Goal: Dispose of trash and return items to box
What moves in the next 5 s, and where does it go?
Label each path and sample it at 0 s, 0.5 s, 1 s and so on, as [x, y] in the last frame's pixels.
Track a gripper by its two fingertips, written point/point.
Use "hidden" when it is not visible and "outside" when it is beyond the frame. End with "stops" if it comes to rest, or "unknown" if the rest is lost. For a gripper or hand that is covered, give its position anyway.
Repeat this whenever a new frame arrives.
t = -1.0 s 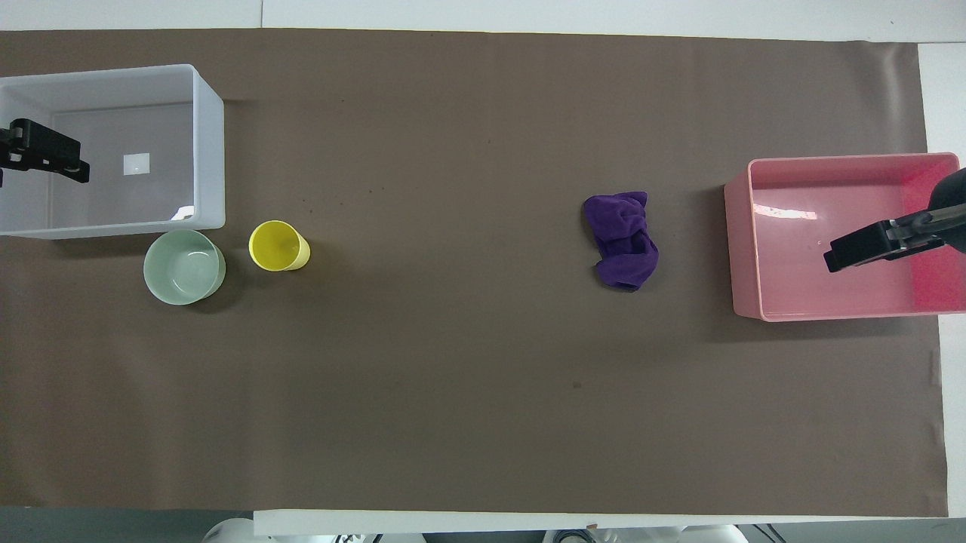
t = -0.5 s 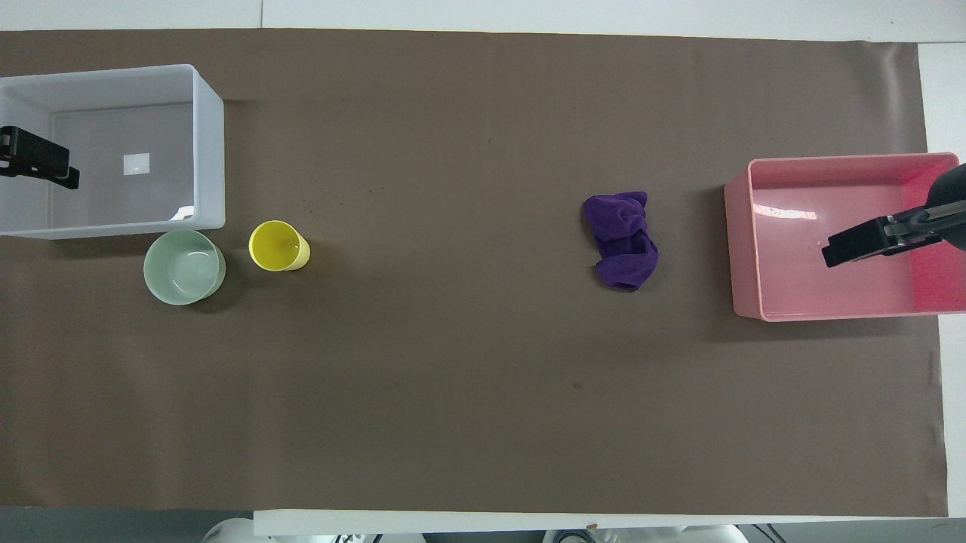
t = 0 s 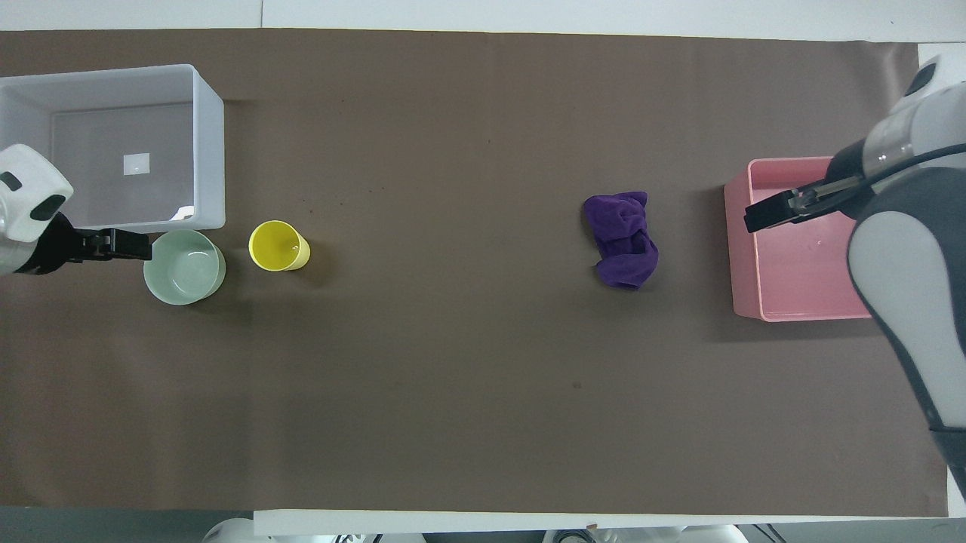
pale green bowl: [184, 267] [184, 267] [186, 265] [173, 266] [149, 242] [144, 169] [147, 143] stops
purple cloth: [622, 238] [622, 238] [622, 238] [625, 239] [658, 232] [735, 211] [795, 227] [803, 255] [781, 262] hidden [779, 262]
robot's left gripper: [145, 253]/[81, 257] [173, 269]/[117, 275] [182, 252]/[144, 259] [161, 267]/[158, 268] [83, 254]/[81, 254] [82, 155]/[80, 155] [127, 156]/[114, 160] [149, 155]/[90, 171] [271, 225]/[216, 242] [274, 249]/[230, 264] [256, 247]/[254, 248]
robot's right gripper: [818, 206]/[751, 224] [694, 202]/[639, 221] [642, 225]/[596, 240] [631, 238]/[611, 245] [649, 233]/[641, 235] [716, 201]/[706, 203] [838, 215]/[828, 216] [810, 251]/[801, 253] [829, 244]/[781, 253] [768, 214]/[709, 227] [784, 222]/[718, 236]

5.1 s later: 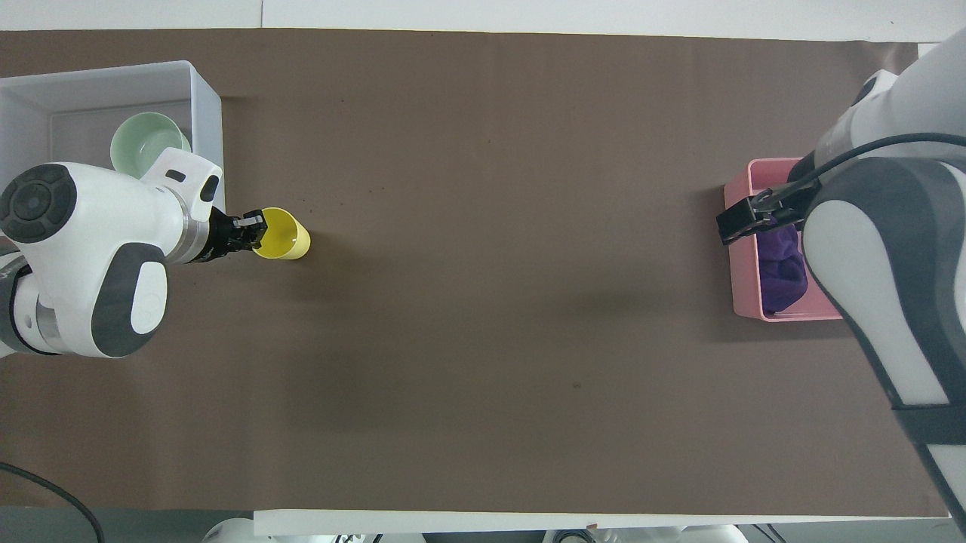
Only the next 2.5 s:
yellow cup: [279, 234] [186, 169] [122, 137] [145, 138] stops
robot's left gripper: [255, 243]/[253, 244] [147, 174]/[145, 175] [94, 147]/[93, 149] [124, 147]/[110, 156] [148, 159]/[90, 186] [82, 213]/[4, 227]
robot's right gripper: [795, 224]/[728, 238] [883, 244]/[806, 253] [893, 253]/[816, 261] stops

